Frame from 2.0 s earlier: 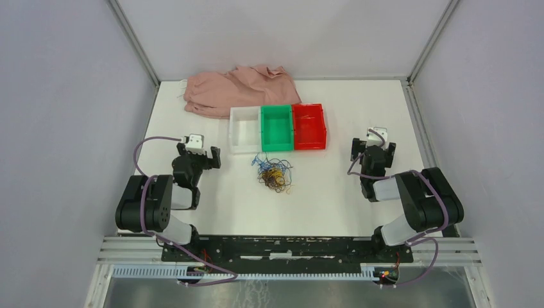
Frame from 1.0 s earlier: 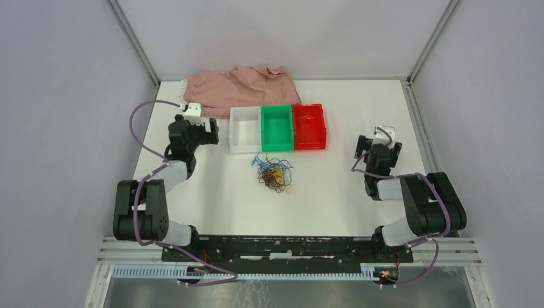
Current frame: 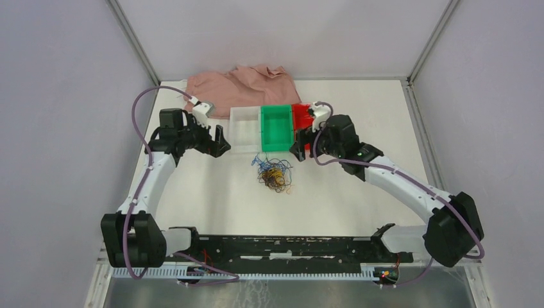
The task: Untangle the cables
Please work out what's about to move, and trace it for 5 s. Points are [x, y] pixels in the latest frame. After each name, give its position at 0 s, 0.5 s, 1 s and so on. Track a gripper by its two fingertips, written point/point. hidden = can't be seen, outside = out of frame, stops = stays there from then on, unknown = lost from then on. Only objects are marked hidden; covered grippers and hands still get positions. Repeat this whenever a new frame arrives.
black cable: [274, 177] [274, 177] [274, 177] [271, 175] [265, 169] [254, 179] [248, 186] [245, 182] [246, 182] [244, 185] [238, 181]
brown cable: [273, 180] [273, 180] [273, 180] [270, 177] [263, 172] [252, 183] [246, 189] [243, 185] [244, 186] [242, 188] [235, 183]
blue cable: [270, 167] [270, 167] [270, 167] [270, 165] [269, 161] [259, 171] [255, 178] [251, 172] [252, 173] [254, 178] [255, 184]
yellow cable: [275, 176] [275, 176] [275, 176] [272, 173] [265, 167] [253, 177] [247, 184] [246, 180] [248, 182] [247, 185] [240, 185]
yellow cable: [277, 178] [277, 178] [277, 178] [274, 175] [267, 169] [256, 180] [250, 186] [249, 183] [250, 184] [248, 188] [241, 187]
robot's left gripper: [212, 138]/[230, 146] [214, 140]/[231, 149] [215, 140]/[231, 149] [216, 139]/[232, 149] [218, 144]/[233, 160] [237, 152]/[246, 173] [244, 160]/[247, 169] [247, 162]/[247, 162] stops
robot's right gripper: [291, 148]/[308, 140] [268, 167]/[277, 157] [268, 161]/[271, 158] [270, 157]/[270, 157] [262, 142]/[262, 142] [249, 155]/[249, 155] [242, 169]/[242, 169] [238, 175]/[240, 171] [254, 182]/[256, 170] [256, 164]/[266, 152] [237, 175]/[249, 162]

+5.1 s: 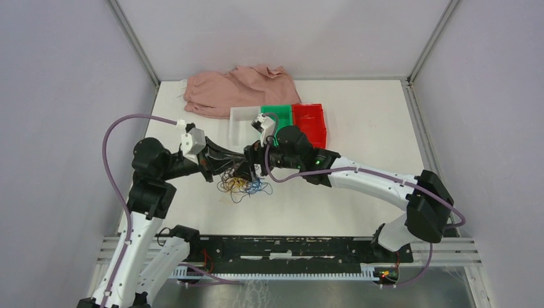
black cable: [235, 179] [230, 172] [231, 156] [233, 140] [193, 87] [170, 58] [197, 88] [224, 118] [217, 129] [226, 132] [231, 129]
brown cable: [232, 181] [230, 176] [246, 185] [263, 194] [267, 192] [268, 189] [269, 190] [269, 191] [270, 190] [272, 192] [275, 195]
blue cable: [255, 185] [247, 169] [262, 185] [277, 201] [283, 203] [285, 201] [284, 198] [283, 195] [292, 199] [301, 197] [307, 196]
yellow cable: [237, 185] [230, 178] [247, 187] [264, 196] [269, 198] [270, 198] [270, 196] [270, 195] [275, 198] [282, 200] [288, 200]
yellow cable: [239, 186] [234, 180] [249, 191] [264, 203] [270, 205] [272, 205] [272, 204] [272, 203] [277, 206] [287, 206] [297, 206]
robot's left gripper: [245, 157]/[245, 157] [243, 155]/[243, 155] [242, 138]/[242, 138] [224, 97]/[224, 97] outside outside [139, 9]/[139, 9] [217, 71]/[217, 71] [217, 72]/[217, 72] [219, 69]/[219, 69] [222, 69]/[222, 69]
robot's right gripper: [234, 172]/[248, 160] [232, 165]/[247, 156] [247, 178]/[263, 169] [265, 192]/[281, 184] [272, 190]/[289, 184] [275, 189]/[292, 183] [271, 174]/[292, 164] [259, 167]/[278, 152] [287, 190]/[307, 176] [296, 167]/[319, 158] [280, 161]/[300, 152]

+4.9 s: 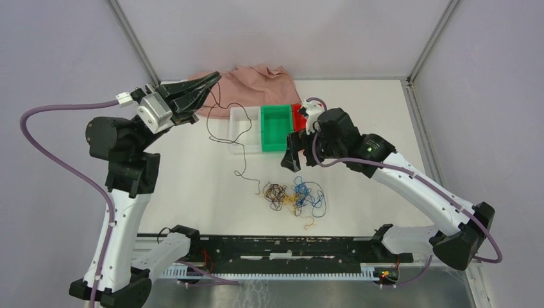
black cable: [232, 132] [227, 103] [233, 82] [238, 71] [239, 76] [243, 104] [241, 117] [242, 121] [245, 119] [244, 125] [246, 127]
robot's left gripper: [221, 72]/[221, 72] [219, 34]/[219, 34] [227, 18]/[227, 18] [233, 4]/[233, 4] [236, 9]/[236, 9] [241, 58]/[241, 58] [236, 91]/[236, 91] [253, 93]/[253, 93] [240, 86]/[240, 86] [246, 98]/[246, 98] [259, 107]/[259, 107]
robot's right gripper: [282, 163]/[302, 154] [260, 154]/[276, 146] [251, 143]/[266, 138] [262, 136]/[277, 132] [274, 140]/[289, 138] [285, 136]/[301, 134] [292, 138]/[308, 137] [296, 141]/[313, 141] [300, 143]/[316, 143] [303, 142]/[318, 142] [309, 144]/[324, 144]

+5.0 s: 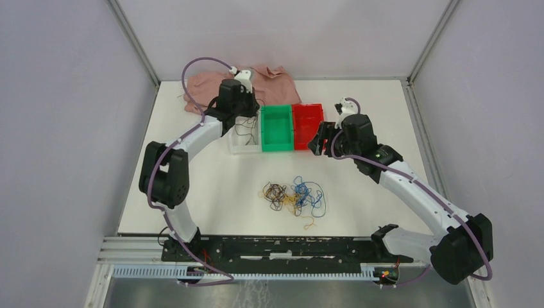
yellow cable: [288, 200] [288, 200] [288, 200] [288, 200] [288, 200] [288, 200] [288, 200] [288, 200] [288, 200] [285, 192] [282, 175]
robot's left gripper: [258, 106]/[258, 106] [247, 109]/[247, 109] [248, 116]/[248, 116] [245, 114]/[253, 119] [240, 115]/[253, 130] [245, 107]/[256, 121] [249, 137]/[258, 152] [278, 173]/[281, 185] [285, 178]/[287, 187] [284, 177]/[284, 177] [282, 151]/[282, 151]
robot's right gripper: [309, 144]/[324, 144] [309, 146]/[324, 146] [309, 148]/[324, 148] [310, 148]/[324, 148] [310, 148]/[324, 148] [310, 147]/[324, 147] [309, 169]/[321, 170] [312, 183]/[322, 184] [315, 182]/[324, 183] [315, 176]/[324, 177] [303, 161]/[317, 161]

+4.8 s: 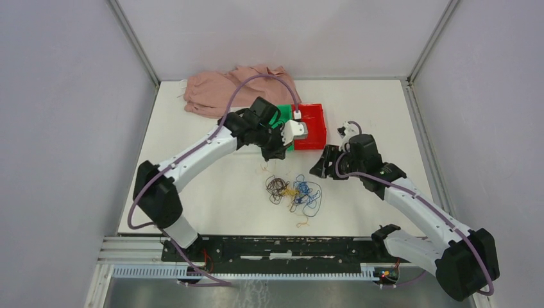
blue cable: [306, 194] [304, 193] [294, 178] [281, 177] [270, 177] [264, 178] stops
yellow cable: [281, 183] [283, 166] [281, 144] [276, 135] [271, 105] [270, 84] [275, 113] [276, 135] [274, 145] [276, 147] [302, 129]
yellow cable: [295, 202] [293, 192] [288, 176] [284, 171] [274, 171] [265, 174] stops
robot's left gripper: [284, 158]/[284, 158] [281, 141]/[281, 141] [281, 119]/[281, 119] [279, 115]/[279, 115] [272, 85]/[272, 85] [247, 35]/[247, 35] [265, 81]/[265, 81] [268, 126]/[268, 126] [273, 132]/[273, 132] [274, 131]/[275, 133] [259, 120]/[276, 142]
robot's right gripper: [310, 171]/[323, 172] [294, 154]/[306, 150] [278, 157]/[289, 151] [271, 155]/[281, 151] [269, 162]/[279, 160] [275, 176]/[285, 174] [278, 159]/[294, 152] [285, 164]/[299, 152] [270, 157]/[279, 147] [269, 144]/[269, 144] [300, 116]/[300, 116]

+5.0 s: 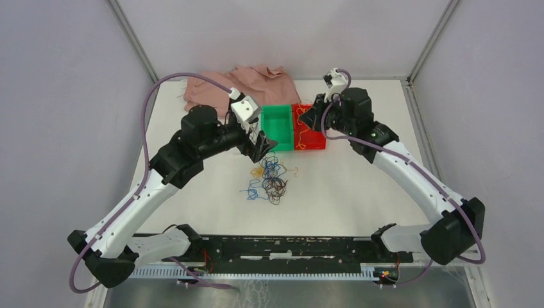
robot's left gripper: [260, 120]/[277, 142] [229, 123]/[249, 139] [232, 127]/[250, 143] [233, 127]/[251, 143] [231, 127]/[250, 143] [231, 128]/[249, 146] [232, 137]/[249, 154] stops
robot's right gripper: [300, 117]/[300, 117] [307, 112]/[307, 112] [307, 121]/[307, 121] [302, 122]/[311, 121] [303, 120]/[311, 120] [301, 130]/[310, 130] [291, 163]/[301, 160] [289, 169]/[298, 166] [291, 168]/[300, 165] [287, 173]/[295, 165] [290, 173]/[294, 165]

